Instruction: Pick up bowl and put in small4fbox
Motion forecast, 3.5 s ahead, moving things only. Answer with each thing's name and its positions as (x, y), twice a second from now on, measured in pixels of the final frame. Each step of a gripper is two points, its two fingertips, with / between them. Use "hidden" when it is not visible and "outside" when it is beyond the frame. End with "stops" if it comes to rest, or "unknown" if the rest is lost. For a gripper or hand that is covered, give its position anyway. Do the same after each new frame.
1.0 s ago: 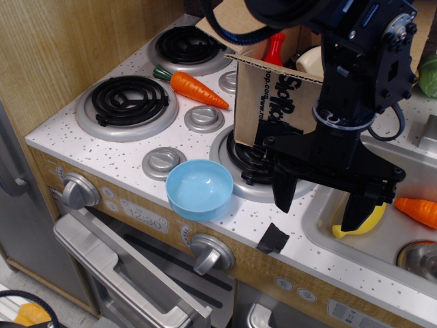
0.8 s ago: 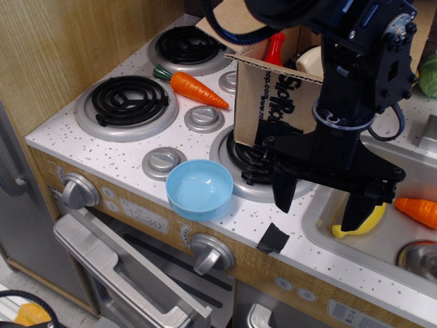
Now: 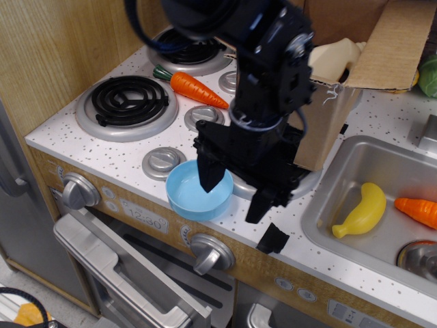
light blue bowl: (199, 189) (199, 189) (199, 189) (173, 188) (133, 122) (176, 41) (218, 5) (230, 0)
open cardboard box: (307, 78) (307, 78) (307, 78) (307, 78) (307, 78) (309, 78) (318, 80) (309, 77)
black robot gripper: (208, 191)/(251, 222) (190, 202)/(224, 229) (193, 208)/(216, 232) (181, 205)/(194, 223) (150, 142)/(160, 161) (192, 63)/(199, 85) (230, 25)/(236, 47) (240, 4)/(244, 25)

